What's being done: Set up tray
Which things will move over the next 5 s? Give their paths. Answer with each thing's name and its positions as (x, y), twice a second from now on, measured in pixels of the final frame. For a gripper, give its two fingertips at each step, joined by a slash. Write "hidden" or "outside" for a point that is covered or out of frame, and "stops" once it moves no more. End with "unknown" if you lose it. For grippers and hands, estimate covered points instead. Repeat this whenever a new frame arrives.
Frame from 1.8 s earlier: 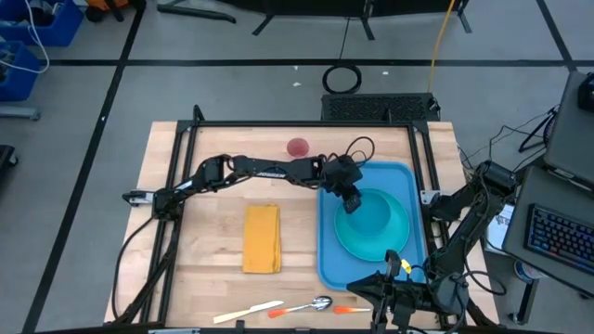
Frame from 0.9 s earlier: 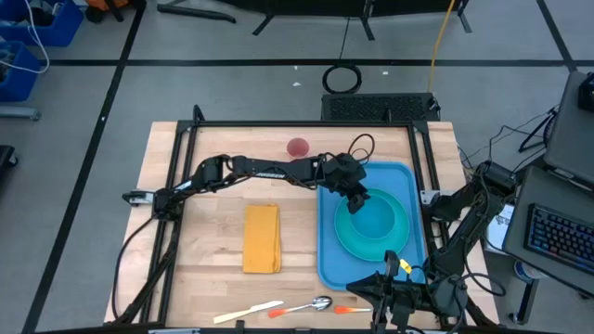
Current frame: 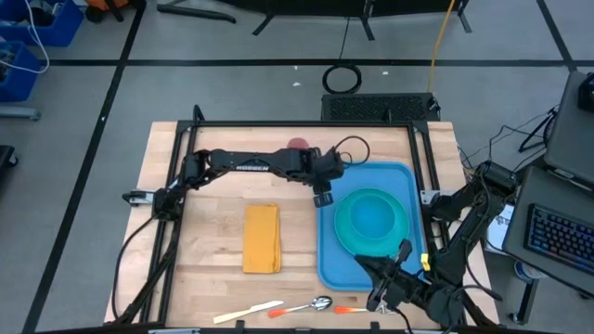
robot's left gripper: (324, 174)/(326, 181) (312, 178)/(314, 185) (279, 189)/(280, 197) (261, 188)/(261, 195) (260, 192)/(260, 199) stops
robot's right gripper: (357, 256)/(357, 256) (359, 254)/(359, 254) (339, 235)/(343, 230) (329, 226)/(333, 221) (345, 244)/(347, 239) (358, 240)/(359, 235) (364, 239)/(365, 235) (365, 239)/(366, 235) (367, 238)/(367, 237) stops

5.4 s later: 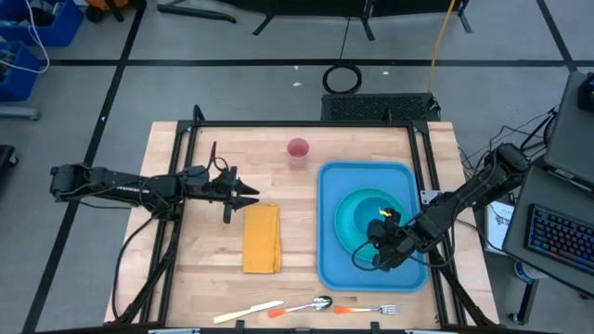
pink cup: (298, 152) (298, 152) (298, 152) (298, 152) (298, 152) (298, 152) (298, 152) (298, 152) (299, 151) (301, 149) (316, 158)
robot's left gripper: (260, 193)/(259, 200) (260, 193)/(259, 200) (260, 192)/(260, 199) (260, 192)/(260, 199) (260, 191)/(260, 198) (260, 188)/(260, 196) (260, 179)/(260, 186) stops
robot's right gripper: (368, 243)/(369, 242) (363, 239)/(364, 235) (335, 220)/(336, 215) (320, 197)/(321, 192) (301, 180)/(303, 170) (293, 162)/(294, 153) (296, 159)/(298, 150) (297, 162)/(298, 153) (295, 159)/(296, 154) (296, 154)/(296, 154) (309, 164)/(309, 164)

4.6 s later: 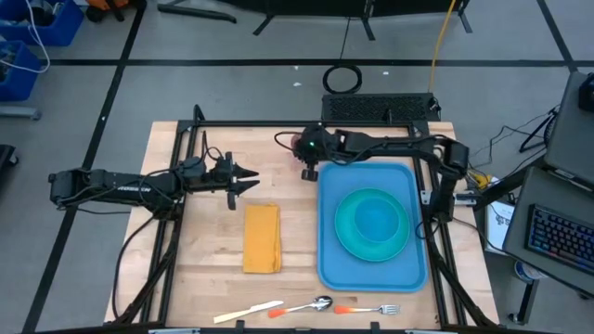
pink cup: (302, 148) (319, 161) (334, 191) (349, 222) (368, 252) (389, 281) (406, 263) (408, 259) stops
robot's right gripper: (297, 153)/(297, 153) (314, 170)/(314, 170) (335, 202)/(335, 202) (348, 231)/(348, 231) (359, 263)/(359, 263) (382, 277)/(382, 277) (395, 266)/(395, 266) (401, 262)/(401, 262) (400, 260)/(400, 260) (399, 261)/(400, 261) (401, 265)/(401, 265)

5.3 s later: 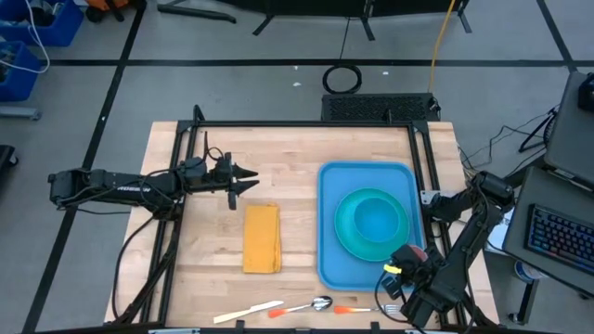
robot's left gripper: (258, 174)/(260, 181) (258, 174)/(260, 181) (258, 174)/(260, 181) (258, 173)/(259, 180) (258, 189)/(259, 195) (257, 206)/(258, 212) (250, 234)/(250, 234) (251, 237)/(251, 238) (251, 233)/(252, 236) (250, 234)/(250, 239) (247, 237)/(248, 242)
robot's right gripper: (401, 265)/(402, 264) (397, 263)/(400, 261) (394, 258)/(397, 256) (374, 249)/(376, 246) (337, 242)/(339, 238) (324, 214)/(326, 211) (313, 213)/(315, 210) (305, 229)/(305, 226) (301, 247)/(300, 244) (283, 264)/(280, 258) (286, 265)/(281, 258)

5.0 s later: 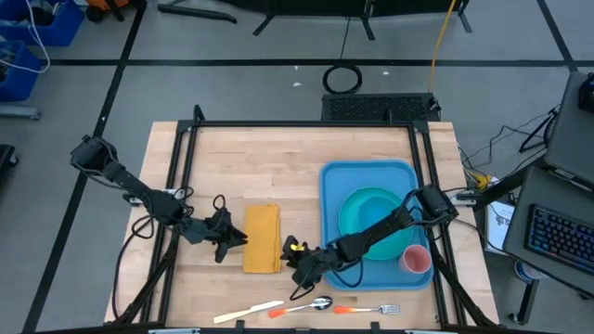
robot's left gripper: (247, 237)/(248, 242) (248, 237)/(248, 241) (248, 236)/(248, 241) (246, 241)/(247, 245) (246, 240)/(246, 245) (246, 240)/(247, 244) (246, 240)/(246, 245) (246, 240)/(247, 244) (246, 241)/(246, 245) (243, 247)/(242, 253) (239, 254)/(237, 260)
robot's right gripper: (286, 265)/(281, 258) (284, 266)/(278, 260) (282, 268)/(276, 262) (278, 267)/(272, 262) (280, 271)/(274, 265) (279, 268)/(273, 262) (275, 264)/(270, 258) (272, 263)/(270, 261) (269, 261)/(269, 261) (262, 255)/(262, 254) (261, 253)/(261, 253)

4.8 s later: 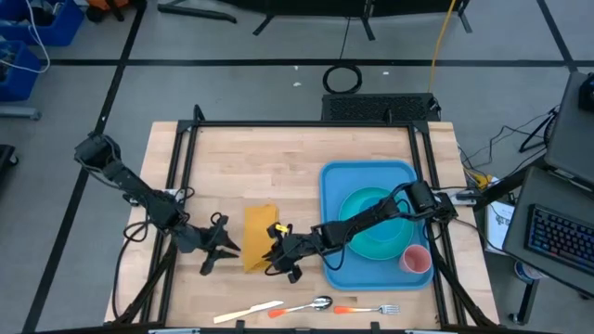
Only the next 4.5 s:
robot's left gripper: (240, 252)/(239, 258) (238, 250)/(236, 257) (238, 250)/(236, 256) (242, 245)/(241, 253) (241, 243)/(239, 259) (244, 241)/(243, 256) (252, 242)/(253, 258) (252, 248)/(252, 254) stops
robot's right gripper: (263, 256)/(263, 256) (256, 248)/(256, 248) (252, 238)/(252, 238) (252, 236)/(252, 236) (252, 234)/(252, 234) (251, 231)/(251, 231) (251, 233)/(251, 233) (251, 236)/(251, 235) (253, 242)/(253, 240) (260, 258)/(259, 253)

